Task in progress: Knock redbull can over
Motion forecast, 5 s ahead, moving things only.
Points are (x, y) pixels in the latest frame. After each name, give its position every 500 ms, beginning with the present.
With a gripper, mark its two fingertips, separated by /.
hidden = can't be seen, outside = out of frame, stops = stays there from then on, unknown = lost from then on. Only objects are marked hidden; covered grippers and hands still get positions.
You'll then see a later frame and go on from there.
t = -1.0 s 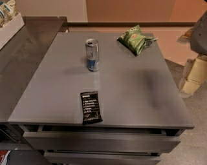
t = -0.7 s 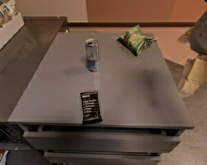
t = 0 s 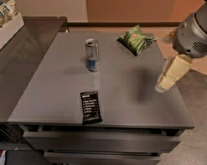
robot gripper with beige fingers: (159, 89)/(164, 40) (139, 88)/(149, 42) (120, 85)/(134, 43) (108, 82)/(124, 43) (100, 78)/(116, 43) (94, 75)/(110, 41) (88, 71)/(106, 39) (82, 66)/(101, 37) (79, 62)/(95, 38) (81, 57)/(90, 44) (84, 52)/(89, 43)

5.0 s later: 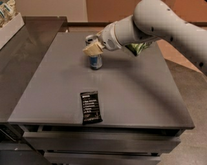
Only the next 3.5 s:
silver and blue Red Bull can: (94, 52) (95, 47) (97, 46) (101, 52) (104, 55) (106, 60) (107, 62) (106, 65)
robot gripper with beige fingers: (84, 52)/(89, 43) (85, 48)/(89, 40) (87, 50)/(90, 41) (92, 58)/(94, 48) (96, 62)/(98, 52) (99, 66)/(100, 56) (100, 70)/(101, 59) (101, 77)/(101, 55)

